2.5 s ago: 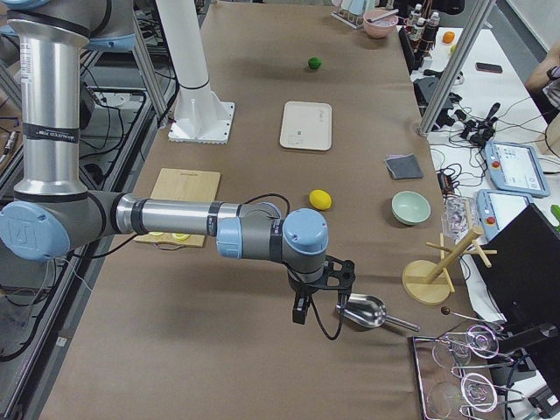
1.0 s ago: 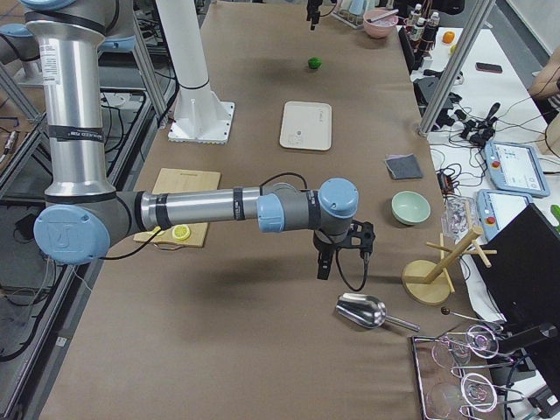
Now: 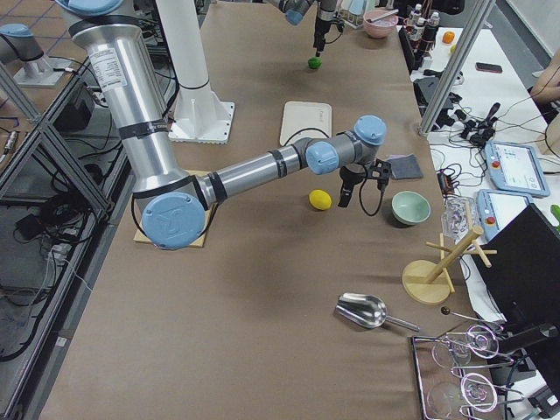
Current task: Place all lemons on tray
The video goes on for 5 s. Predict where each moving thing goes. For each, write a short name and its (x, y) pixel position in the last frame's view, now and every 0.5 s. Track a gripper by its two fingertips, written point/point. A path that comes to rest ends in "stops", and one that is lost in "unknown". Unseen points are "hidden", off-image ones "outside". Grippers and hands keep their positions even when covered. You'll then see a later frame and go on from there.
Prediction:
yellow lemon: (320, 199) (320, 199) (320, 199) (320, 199) (320, 199) (322, 196) (323, 193) (327, 179) (334, 153) (330, 143) (322, 138)
green lime: (314, 63) (314, 63) (314, 63) (317, 50) (322, 31) (330, 31) (338, 31) (342, 36) (338, 48) (333, 62) (326, 76)
robot's left gripper: (317, 47)/(319, 56) (315, 55)/(316, 64) (314, 59)/(314, 65) (318, 49)/(318, 53) (322, 25)/(323, 29) (329, 22)/(330, 27) (338, 24)/(338, 29) (344, 33)/(344, 39) (339, 45)/(339, 50) (331, 58)/(332, 64) (325, 73)/(325, 79)
robot's right gripper: (345, 185)/(341, 206) (343, 186)/(335, 205) (338, 188)/(330, 205) (332, 189)/(325, 207) (329, 192)/(322, 209) (324, 193)/(318, 209) (321, 193)/(316, 207) (331, 176)/(328, 190) (337, 147)/(338, 161) (328, 133)/(332, 147) (317, 131)/(321, 145)

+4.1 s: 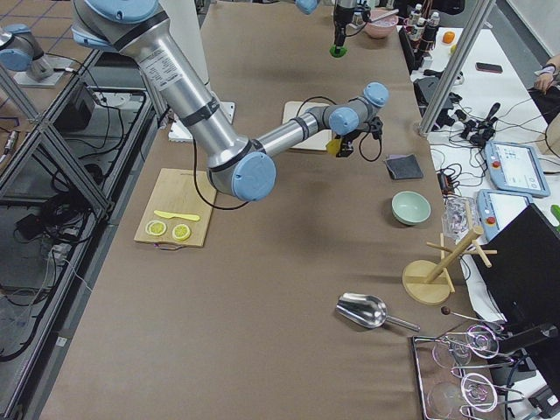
yellow lemon: (336, 147) (328, 142) (320, 137) (314, 134) (315, 137) (315, 138) (315, 138) hidden hidden (315, 138) (315, 138)
green lime: (338, 51) (331, 65) (325, 79) (320, 91) (317, 97) (314, 104) (312, 113) stops
robot's left gripper: (337, 48)/(338, 53) (329, 61)/(330, 67) (324, 76)/(324, 83) (318, 88)/(319, 95) (316, 94)/(316, 101) (314, 99)/(315, 106) (314, 95)/(316, 107) (329, 60)/(330, 71) (333, 22)/(332, 31) (316, 4)/(315, 14) (300, 3)/(299, 11)
robot's right gripper: (335, 142)/(337, 156) (326, 133)/(330, 146) (315, 130)/(319, 144) (312, 131)/(315, 144) (313, 131)/(317, 147) (319, 129)/(323, 147) (334, 133)/(337, 153) (354, 156)/(357, 179) (341, 178)/(346, 201) (325, 197)/(331, 220) (331, 230)/(333, 256)

